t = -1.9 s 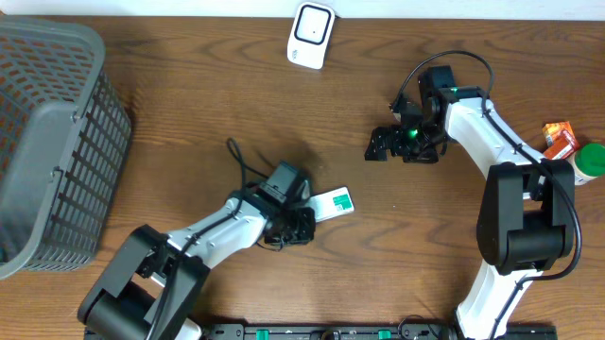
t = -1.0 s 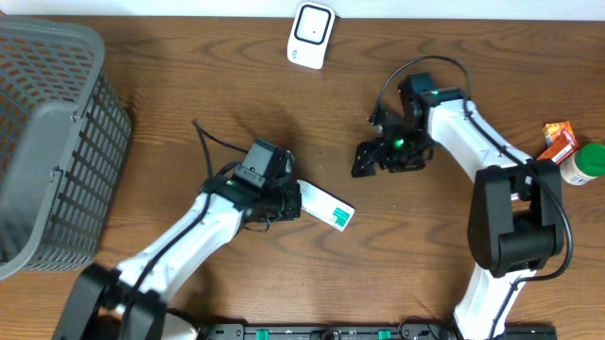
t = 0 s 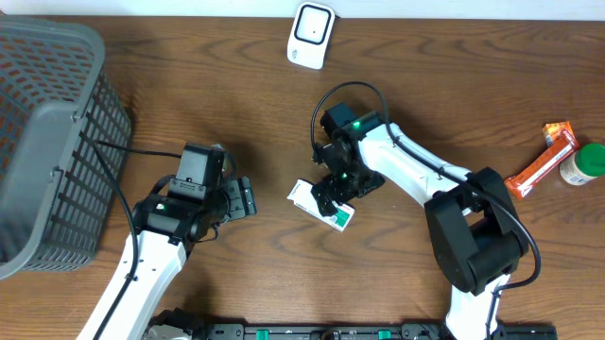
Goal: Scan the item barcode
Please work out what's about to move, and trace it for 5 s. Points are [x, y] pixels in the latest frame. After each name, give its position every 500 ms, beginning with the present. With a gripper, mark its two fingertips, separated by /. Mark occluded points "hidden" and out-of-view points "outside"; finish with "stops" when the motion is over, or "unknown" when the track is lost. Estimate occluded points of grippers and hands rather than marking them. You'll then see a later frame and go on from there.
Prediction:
white and green medicine box: [321, 205] [321, 203] [320, 201] [319, 202] [313, 210] [309, 217] [307, 206] [297, 185] [306, 161] [315, 136] [301, 132]
robot's left gripper: [214, 203]/[250, 194] [213, 202]/[250, 194] [203, 200]/[240, 192] [198, 200]/[239, 191] stops
robot's right gripper: [323, 213]/[357, 193] [329, 227]/[362, 205] [326, 218]/[357, 191] [325, 218]/[340, 202] [313, 231]/[327, 218] [310, 236]/[323, 226] [314, 226]/[323, 223] [296, 200]/[304, 198] [309, 174]/[314, 177] [319, 159]/[322, 160] [309, 102]/[320, 92]

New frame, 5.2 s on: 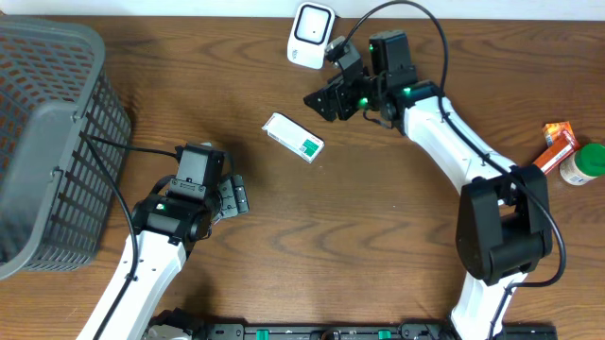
white and green medicine box: [293, 137] [293, 137] [293, 137] [294, 137] [295, 137] [302, 127] hidden hidden hidden [330, 14] [332, 16]
robot's right gripper: [306, 101]/[330, 85] [296, 135]/[324, 109] [295, 153]/[321, 126] [288, 149]/[304, 130] [293, 144]/[303, 134] [304, 129]/[314, 118] [312, 85]/[323, 73] [326, 41]/[342, 29] [323, 24]/[337, 12] [327, 23]/[335, 8] [330, 29]/[334, 14]

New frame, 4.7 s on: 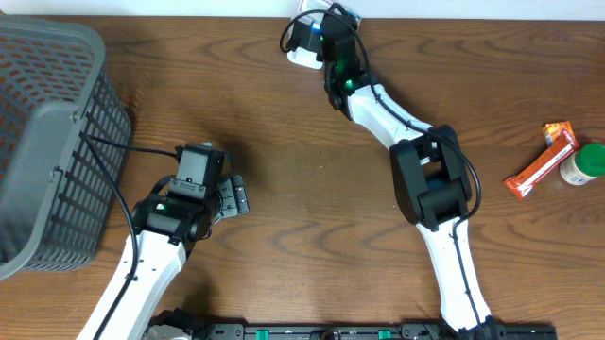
white and green medicine box: [330, 14] [334, 18] [338, 22] [384, 30] [490, 111] [527, 142] [531, 144] stops
robot's left gripper: [194, 200]/[236, 191] [194, 200]/[236, 191] [194, 200]/[236, 191] [194, 200]/[236, 191] [194, 200]/[236, 191] [193, 199]/[235, 191] [190, 189]/[233, 182] [160, 41]/[219, 41] [79, 91]/[143, 91] outside/[63, 134] outside/[40, 195]
robot's right gripper: [331, 22]/[336, 6] [327, 28]/[330, 14] [337, 32]/[342, 17] [403, 50]/[416, 40] [482, 108]/[498, 107] [517, 140]/[561, 153] [548, 32]/[598, 50] outside outside [594, 140]/outside [603, 271]/outside

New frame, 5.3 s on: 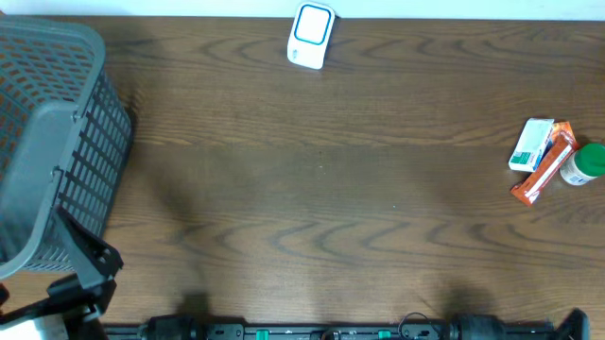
robot's left gripper: outside/[59, 203] outside/[82, 241] outside/[58, 251] outside/[61, 241] [67, 190]/[119, 173] [117, 187]/[161, 173] [130, 195]/[171, 181] [141, 204]/[181, 191] [142, 201]/[183, 188] [143, 200]/[184, 188] [155, 197]/[196, 189]
robot's right gripper: [588, 306]/outside [572, 256]/outside [519, 179]/[554, 184] [486, 180]/[513, 199] [474, 185]/[500, 209] [464, 195]/[491, 223] stops

